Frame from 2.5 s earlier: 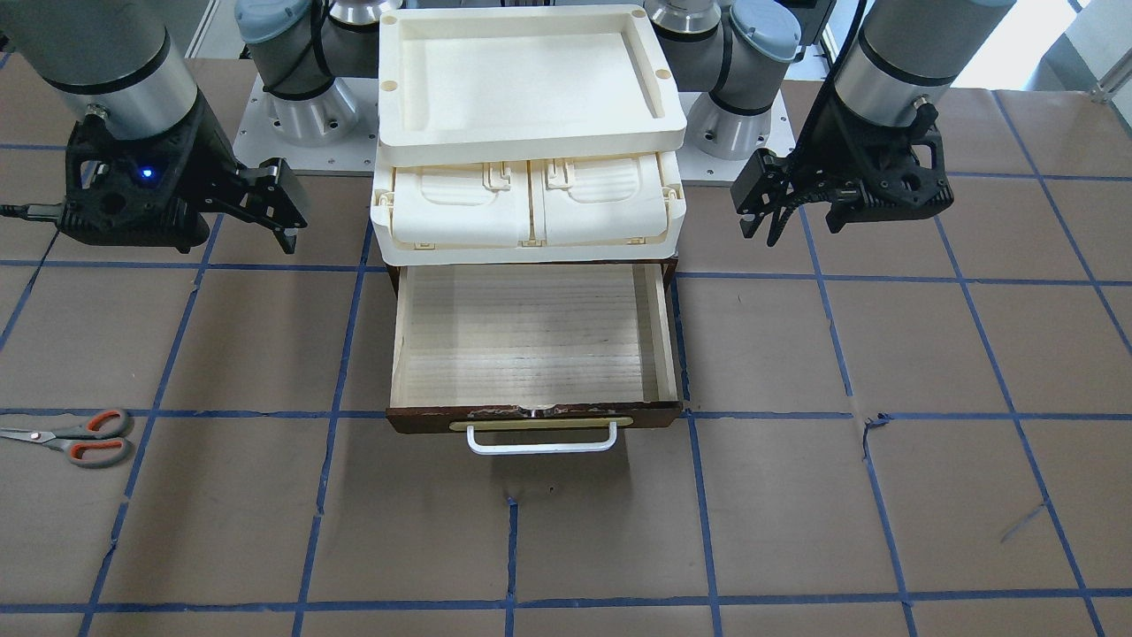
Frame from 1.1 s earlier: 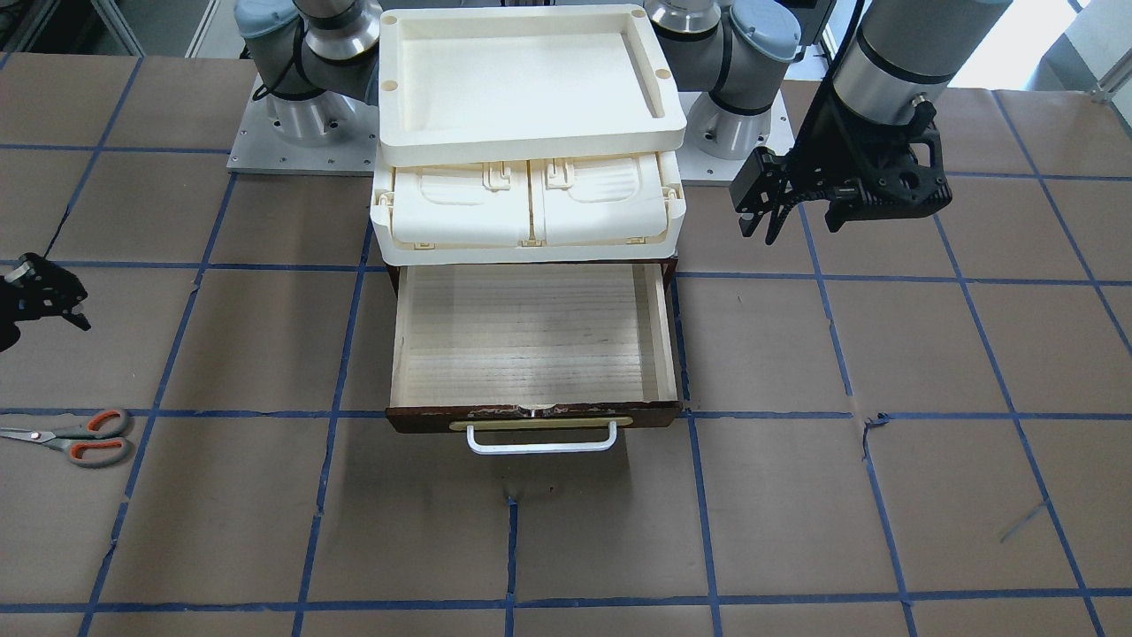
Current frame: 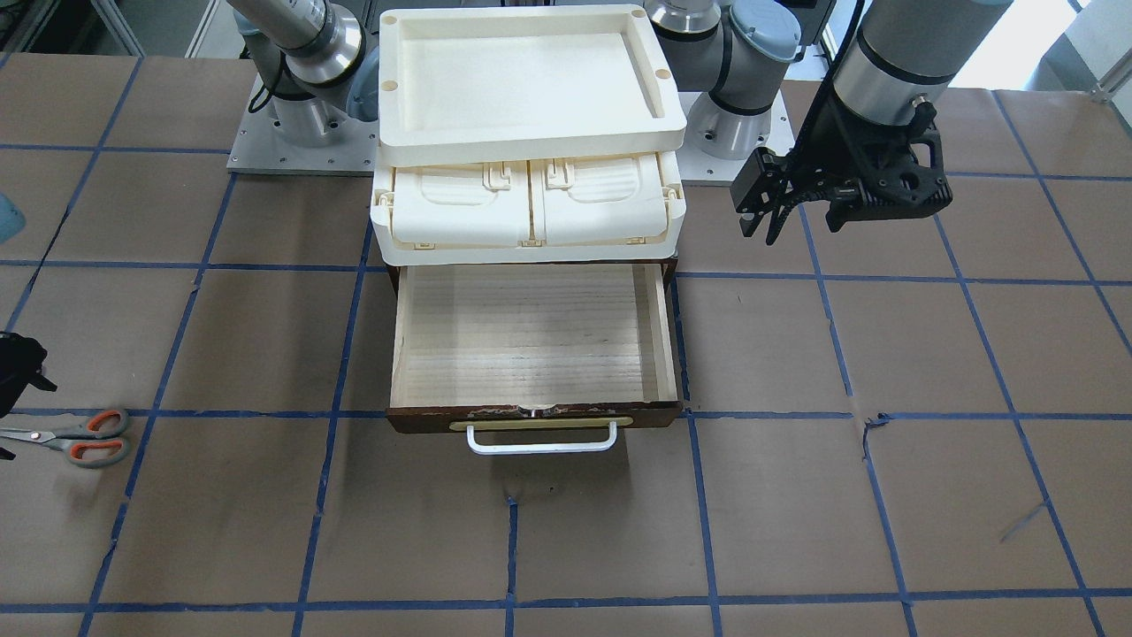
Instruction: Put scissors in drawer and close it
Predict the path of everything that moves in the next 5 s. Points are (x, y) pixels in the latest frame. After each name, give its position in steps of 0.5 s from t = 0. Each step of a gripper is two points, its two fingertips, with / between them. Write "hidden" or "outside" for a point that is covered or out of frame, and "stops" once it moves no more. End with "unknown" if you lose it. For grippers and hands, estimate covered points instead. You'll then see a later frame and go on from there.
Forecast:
orange and grey scissors: (58, 437) (59, 436) (60, 435) (60, 434) (38, 445) (181, 416) (345, 381) (492, 352) (536, 351) (539, 354) (542, 358)
robot's right gripper: (63, 392)/(22, 453) (81, 402)/(46, 462) (88, 407)/(56, 463) (83, 416)/(61, 454) (56, 434)/(43, 453) (102, 420)/(86, 442) (318, 384)/(309, 406) (488, 346)/(486, 367) (531, 347)/(531, 367) (536, 355)/(536, 374) (543, 357)/(543, 376)

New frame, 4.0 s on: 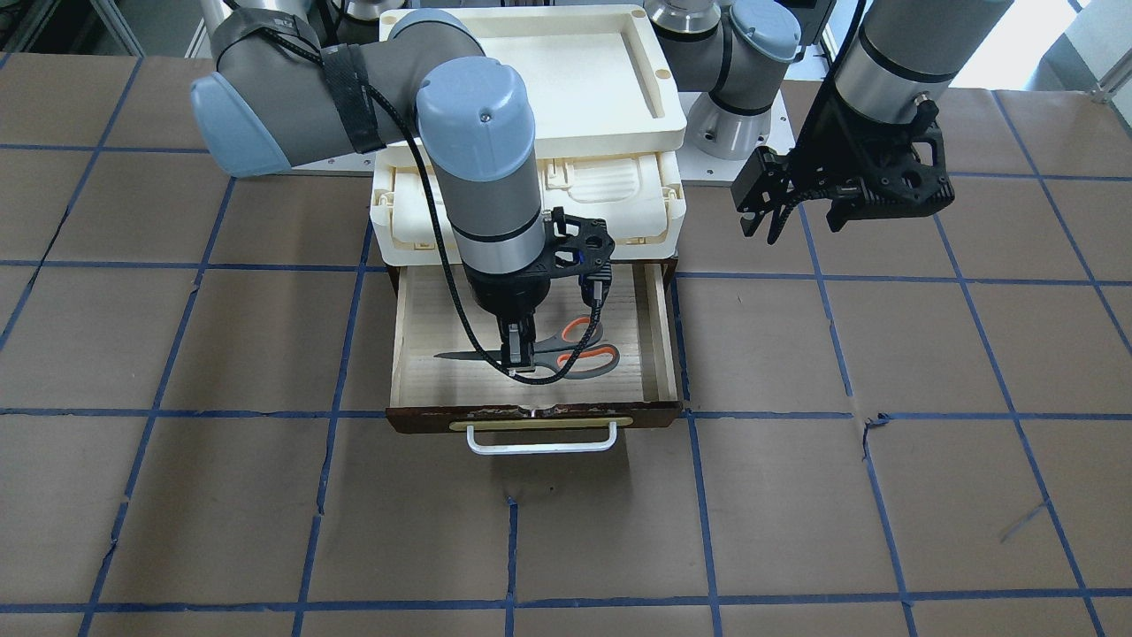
orange and grey scissors: (536, 350) (539, 354) (542, 357) (545, 361) (545, 372) stops
robot's right gripper: (530, 346)/(530, 366) (536, 355)/(535, 374) (543, 357)/(543, 376) (545, 360)/(545, 379) (546, 356)/(546, 381) (523, 334)/(512, 397) (422, 292)/(366, 352) (345, 269)/(250, 294) (317, 233)/(218, 239) (316, 231)/(220, 234) (319, 227)/(224, 230)

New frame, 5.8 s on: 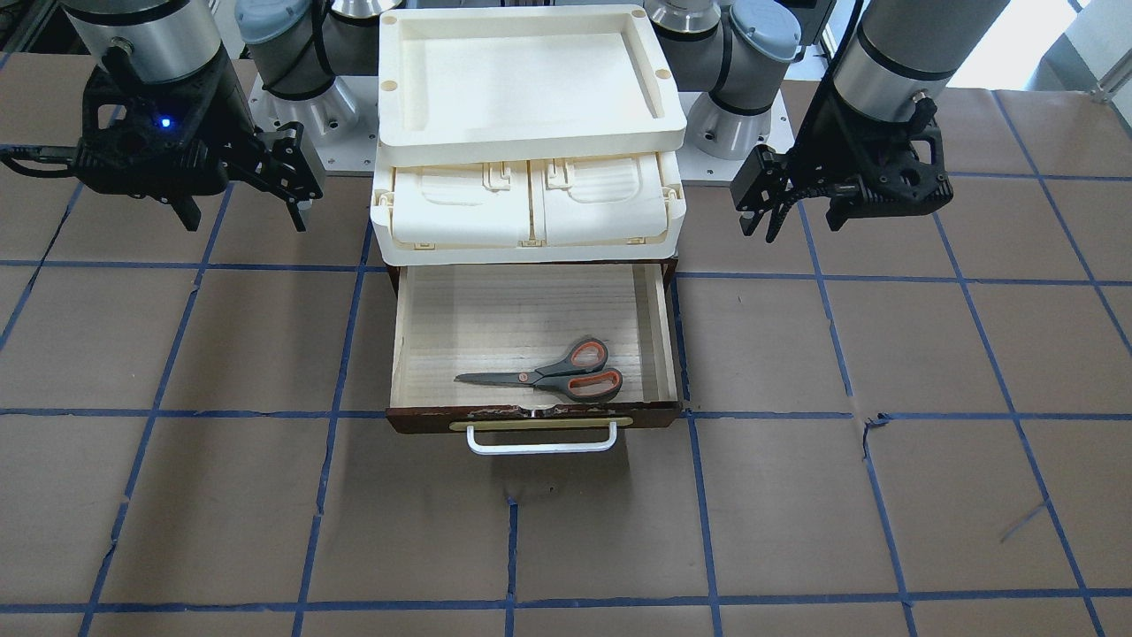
orange and grey scissors: (545, 373) (545, 373) (545, 373) (545, 373) (545, 373) (545, 373) (545, 373) (545, 373) (548, 367) (554, 357) (556, 341)
wooden drawer with white handle: (534, 349) (534, 349) (534, 349) (534, 349) (534, 349) (534, 349) (534, 349) (534, 349) (537, 345) (542, 338) (544, 327)
robot's left gripper: (827, 224)/(748, 229) (827, 224)/(748, 229) (827, 224)/(748, 229) (831, 232)/(752, 238) (829, 268)/(748, 272) (794, 417)/(718, 418) (770, 491)/(699, 492) (738, 473)/(673, 476) (714, 437)/(651, 441) (713, 402)/(650, 408) (707, 376)/(646, 381)

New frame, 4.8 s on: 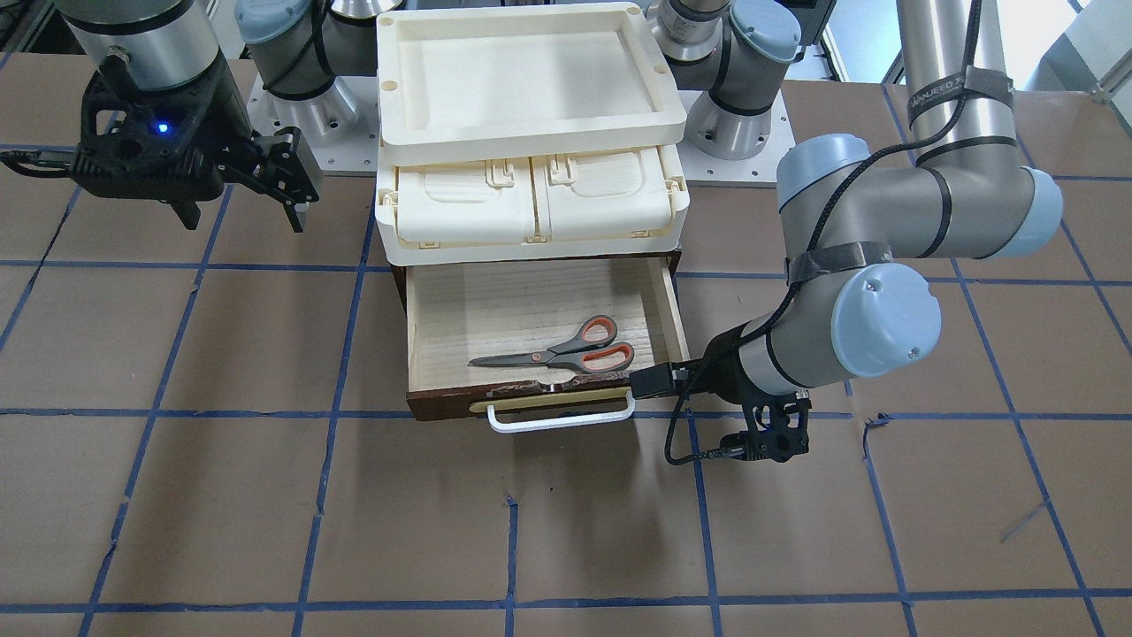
orange and grey scissors: (557, 350) (555, 327) (553, 304) hidden hidden hidden hidden hidden hidden hidden hidden
wooden drawer with white handle: (545, 334) (543, 316) (542, 297) (540, 283) (538, 274) (536, 265) stops
robot's left gripper: (710, 387)/(648, 392) (705, 353)/(644, 360) (702, 325)/(642, 333) (699, 312)/(640, 321) (697, 293)/(638, 303) (695, 283)/(637, 293) (693, 277)/(635, 288) (694, 271)/(635, 281) (705, 276)/(645, 285) (781, 291)/(709, 296) (860, 258)/(777, 261)

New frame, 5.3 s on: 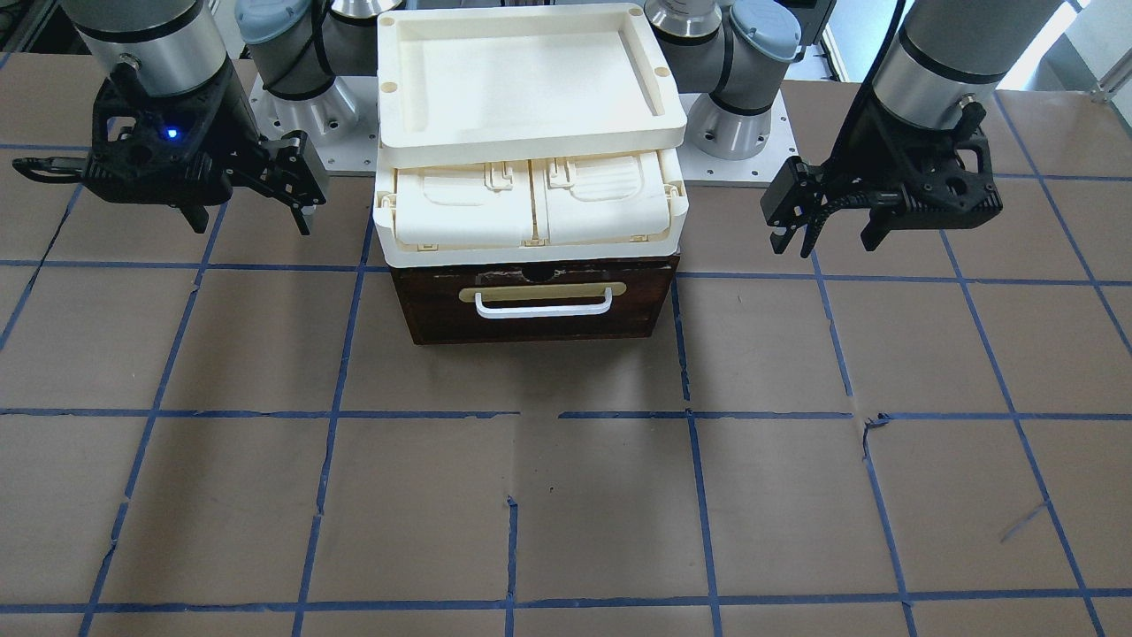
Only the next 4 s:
robot's left gripper: (861, 244)/(778, 247) (859, 243)/(776, 245) (860, 243)/(777, 245) (863, 240)/(781, 243) (862, 233)/(780, 236) (863, 233)/(779, 233) (860, 233)/(779, 236) (858, 230)/(778, 240) (840, 230)/(761, 242)

